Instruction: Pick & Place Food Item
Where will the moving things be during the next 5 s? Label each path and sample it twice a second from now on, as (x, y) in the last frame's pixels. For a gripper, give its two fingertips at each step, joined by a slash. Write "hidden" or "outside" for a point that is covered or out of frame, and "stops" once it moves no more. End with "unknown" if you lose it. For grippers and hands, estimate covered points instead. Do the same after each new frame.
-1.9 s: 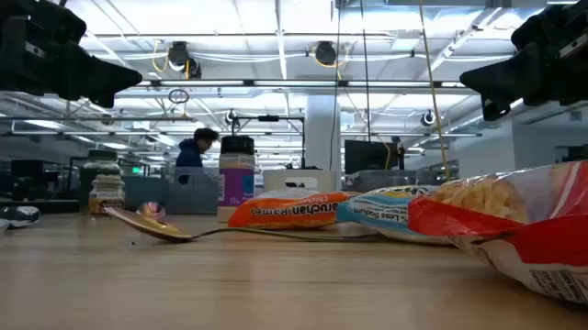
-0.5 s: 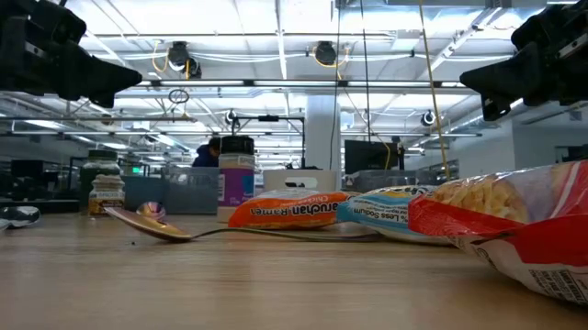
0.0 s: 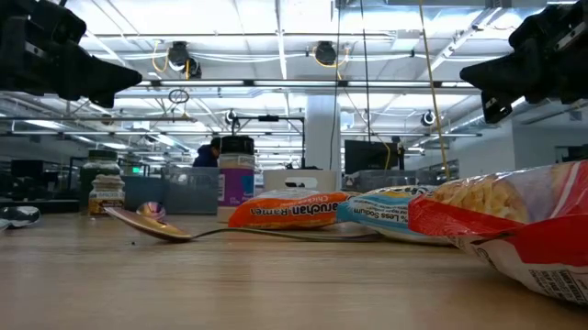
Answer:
robot's left gripper: (142, 80)/(139, 77) (142, 80)/(139, 77) (141, 26)/(137, 21) outside (137, 12)/(135, 5) outside outside outside (178, 44)/(186, 24) (118, 85)/(131, 78) (112, 106)/(126, 104)
robot's right gripper: (460, 80)/(459, 80) (448, 52)/(447, 52) (432, 22)/(432, 22) (383, 10)/(383, 10) outside outside outside outside outside outside/(304, 17) outside/(305, 26)

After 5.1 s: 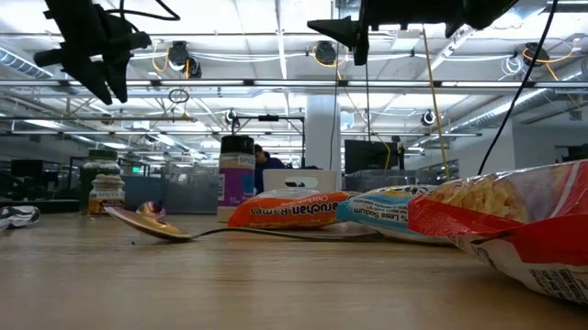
robot's left gripper: (112, 106)/(126, 104) (98, 114)/(128, 107) (83, 122)/(123, 119) (87, 129)/(119, 130) (91, 144)/(123, 143) (89, 154)/(120, 155) (84, 157)/(115, 160) (83, 158)/(115, 160) (85, 158)/(116, 160) (89, 158)/(112, 159) (91, 158)/(111, 159)

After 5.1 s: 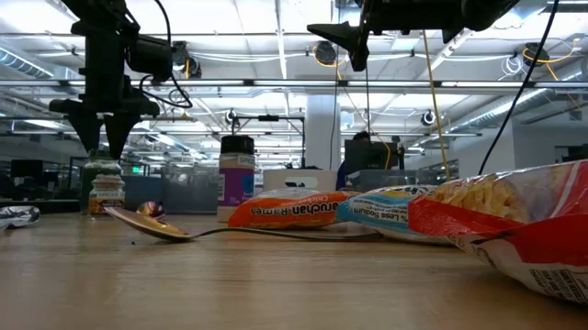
green spice jar: (100, 182) (106, 172) (124, 108) (185, 65) (239, 59) (259, 52) (269, 46) (280, 40) (291, 33) (296, 29) (296, 27)
robot's left gripper: (91, 158)/(111, 159) (93, 149)/(113, 147) (116, 84)/(132, 78) (177, 54)/(189, 44) (231, 53)/(242, 39) (249, 41)/(256, 24) (259, 38)/(264, 21) (270, 28)/(272, 10) (284, 14)/outside (283, 14)/outside (286, 19)/outside
robot's right gripper: outside/(305, 32) outside/(305, 31) outside/(305, 28) (304, 5)/(303, 31) (289, 41)/(294, 63) (284, 42)/(289, 63) (284, 42)/(289, 63) (285, 47)/(290, 67) (287, 33)/(287, 57) (287, 28)/(286, 49) (286, 24)/(285, 46)

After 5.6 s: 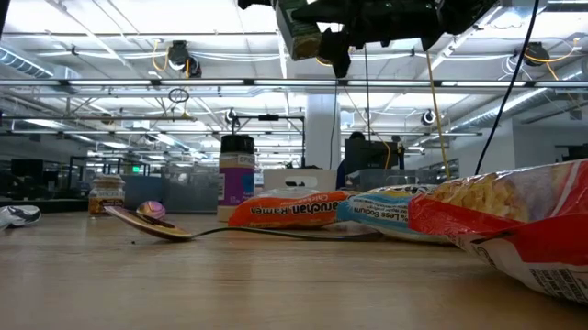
green spice jar: (298, 25) (303, 18) (309, 12) (314, 6) (315, 3) (314, 2) (306, 3) (307, 1) (310, 0) stops
robot's left gripper: (287, 5)/outside (277, 4)/outside (306, 20)/outside outside outside outside outside outside outside outside outside
robot's right gripper: (291, 21)/(290, 43) (301, 12)/(303, 32) (303, 15)/(304, 36) outside/(305, 15) outside/(305, 11) outside/(305, 12) outside/(304, 23) outside/(305, 22) outside/(305, 9) outside/(305, 7) outside/(309, 5)

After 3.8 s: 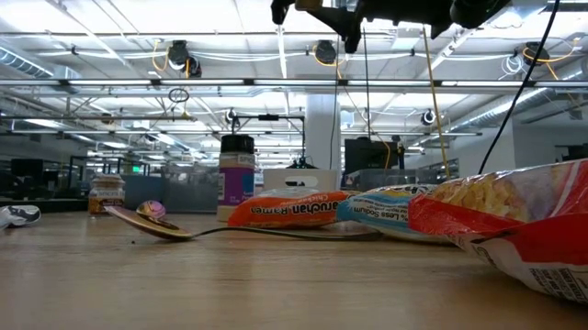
green spice jar: (310, 0) (311, 0) (312, 0) (314, 0) (312, 0) (298, 3) (291, 14) (290, 19) (299, 17) stops
robot's left gripper: outside outside outside outside outside (302, 3)/outside (294, 35)/(298, 15) (297, 27)/(300, 4) (311, 26)/(314, 2) (313, 24)/outside (314, 23)/outside
robot's right gripper: outside/(305, 13) outside/(305, 7) outside/(305, 8) outside/(312, 3) outside/(312, 5) outside/(316, 28) (317, 11)/(319, 50) outside/(315, 27) outside/(310, 20) outside/(308, 11) outside/(308, 8)

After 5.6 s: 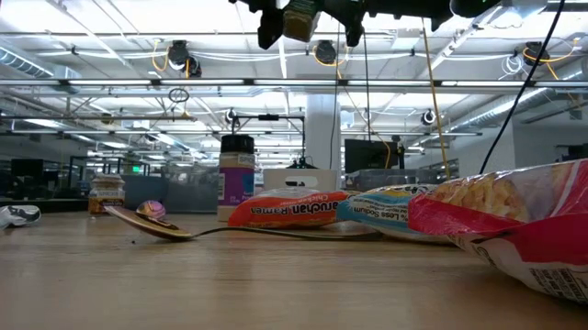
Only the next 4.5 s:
green spice jar: (301, 15) (301, 15) (303, 16) (310, 22) (316, 29) (327, 55) (334, 53) (342, 83) (350, 112) (348, 128)
robot's left gripper: (314, 23)/outside (314, 23)/outside (318, 20)/outside (311, 15)/outside (284, 5)/outside (266, 25)/outside (279, 35)/(279, 8) (288, 26)/outside (248, 21)/outside (239, 24)/outside
robot's right gripper: outside/(309, 2) outside/(309, 1) outside/(309, 2) outside/(314, 6) (326, 6)/(325, 26) (332, 36)/(334, 52) (338, 28)/(341, 42) (345, 55)/(352, 64) (344, 100)/(353, 106) (351, 118)/(361, 123)

